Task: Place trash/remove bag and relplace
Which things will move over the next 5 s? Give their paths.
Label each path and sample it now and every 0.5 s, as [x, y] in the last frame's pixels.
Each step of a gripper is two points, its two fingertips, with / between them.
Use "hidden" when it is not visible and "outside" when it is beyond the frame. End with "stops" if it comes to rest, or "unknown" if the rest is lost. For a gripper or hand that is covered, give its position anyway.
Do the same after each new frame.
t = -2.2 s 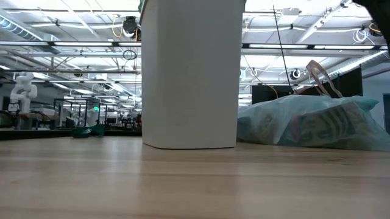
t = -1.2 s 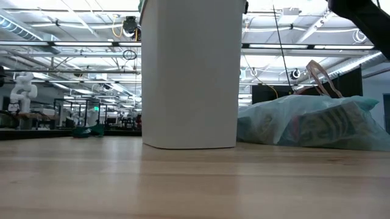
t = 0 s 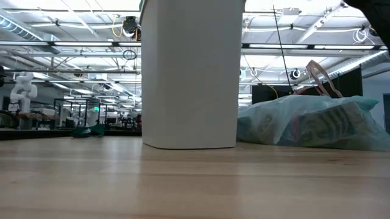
empty green trash bag: [186, 1] [186, 1] [186, 1] hidden hidden [189, 3] [191, 6] [192, 7] [192, 6] stops
robot's left gripper: outside outside outside outside outside outside outside outside outside outside [159, 11]/[166, 4]
robot's right gripper: [186, 4]/[186, 6] [183, 13]/[181, 25] [180, 19]/[178, 32] [177, 31]/[176, 41] [186, 10]/[186, 11] outside outside outside outside outside outside

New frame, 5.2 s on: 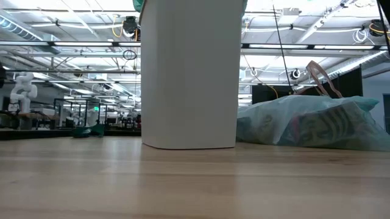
white trash bin: [191, 69] [191, 69] [191, 69] [191, 69] [193, 71] [195, 72] [197, 73] stops
empty green trash bag: [189, 4] [188, 4] [187, 4] [186, 4] [180, 7] [173, 11] [169, 13] [172, 9] [176, 3] [179, 4] [174, 10]
robot's left gripper: [157, 7]/[160, 5] [156, 8]/[156, 8] [159, 25]/[159, 25] [152, 29]/[152, 29] [147, 44]/[147, 44] [139, 47]/[139, 47] [138, 38]/[138, 38] [149, 27]/[149, 27] [158, 13]/[158, 13] outside [157, 7]/[160, 5]
robot's right gripper: outside outside outside outside outside [181, 20]/[181, 20] [175, 14]/[175, 15] outside outside [225, 19]/[229, 25] [223, 37]/[227, 45]

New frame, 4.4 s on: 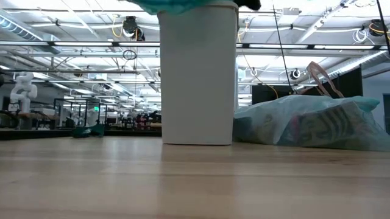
white trash bin: [198, 73] [198, 73] [204, 73] [205, 73] [202, 72] [200, 71] [136, 55] [141, 63] [144, 68] stops
empty green trash bag: [180, 3] [174, 9] [176, 11] [175, 11] [173, 10] [171, 9] hidden [134, 0] [122, 5] [125, 6] [125, 6]
robot's left gripper: outside [159, 5]/[161, 3] outside outside outside outside outside outside outside outside outside
robot's right gripper: [220, 9]/[225, 16] [225, 33]/[228, 41] [222, 45]/[222, 46] [209, 31]/[209, 31] [225, 38]/[232, 45] [219, 46]/[223, 50] [191, 21]/[191, 22] [207, 28]/[207, 29] [195, 18]/[203, 27] outside outside

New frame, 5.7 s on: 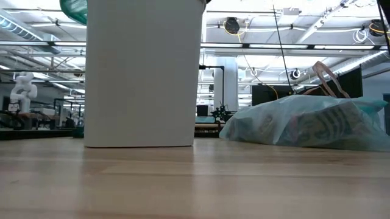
empty green trash bag: [125, 6] [125, 6] [128, 7] [136, 7] [138, 7] [138, 7] [139, 6] [145, 5] [146, 6] [149, 8] [150, 9]
robot's right gripper: outside/[187, 1] outside/[182, 2] [183, 3]/[183, 3] outside outside outside outside outside outside [207, 2]/[207, 3] outside

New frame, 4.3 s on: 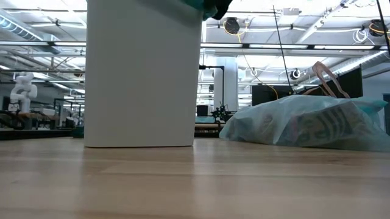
empty green trash bag: [149, 7] [150, 8] [150, 9] [150, 9] [148, 9] [146, 11] [143, 12] [143, 14] [143, 16] [142, 16] [142, 20]
robot's left gripper: outside outside outside outside outside outside [101, 5]/[101, 5] [105, 10]/[105, 10] [107, 9]/[107, 9] [107, 9]/[107, 9] [109, 19]/[109, 19]
robot's right gripper: [206, 7]/[206, 7] outside outside/[199, 4] [192, 4]/[191, 15] [185, 10]/[184, 22] [181, 16]/[181, 17] [178, 32]/[178, 32] [177, 39]/[177, 39] [177, 30]/[177, 30] [182, 35]/[182, 35] [182, 60]/[182, 60]

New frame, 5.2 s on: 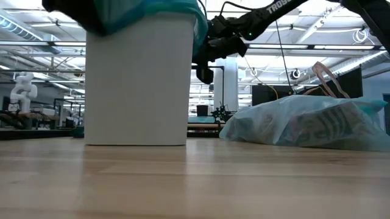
robot's left gripper: [104, 34]/[104, 34] [106, 34]/[106, 34] [98, 36]/[99, 36] [97, 25]/[98, 22] outside outside outside [111, 10]/[114, 9] [112, 19]/[113, 18] stops
robot's right gripper: [179, 58]/[179, 58] [179, 63]/[179, 63] [179, 58]/[179, 62] [187, 33]/[187, 40] [191, 25]/[191, 32] outside outside outside outside outside outside

